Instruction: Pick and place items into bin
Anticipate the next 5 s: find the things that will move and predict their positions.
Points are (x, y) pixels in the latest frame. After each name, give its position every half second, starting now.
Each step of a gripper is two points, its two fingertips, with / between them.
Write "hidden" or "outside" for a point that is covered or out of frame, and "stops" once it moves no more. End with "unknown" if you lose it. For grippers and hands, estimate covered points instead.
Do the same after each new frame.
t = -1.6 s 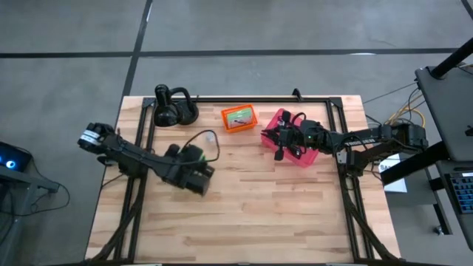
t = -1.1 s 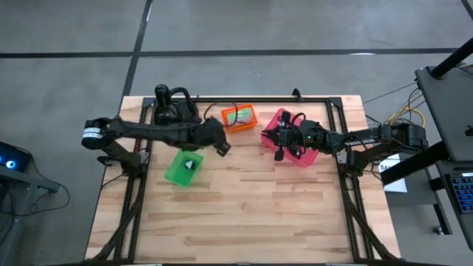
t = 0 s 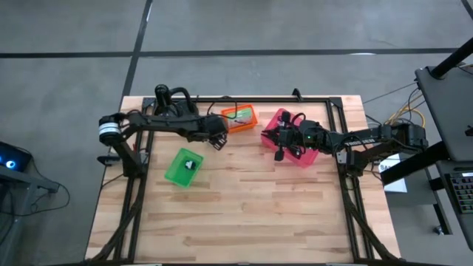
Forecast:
robot's left gripper: (210, 127)/(216, 133) (209, 132)/(215, 137) (209, 134)/(215, 139) (211, 135)/(215, 140) (217, 146)/(221, 151) (192, 160)/(197, 164) (182, 167)/(187, 170) (184, 170)/(190, 174) (187, 164)/(193, 170) (222, 151)/(225, 160) (217, 155)/(217, 164)

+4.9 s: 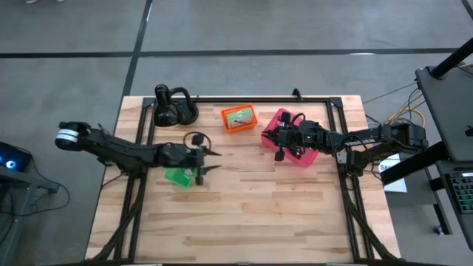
robot's left gripper: (222, 156)/(222, 165) (199, 153)/(200, 163) (188, 153)/(188, 162) (186, 158)/(186, 159) stops
robot's right gripper: (261, 133)/(261, 133) (261, 134)/(261, 133) (261, 134)/(261, 133) (260, 148)/(260, 148) (282, 148)/(282, 148) (292, 156)/(292, 155) (297, 159)/(297, 158) stops

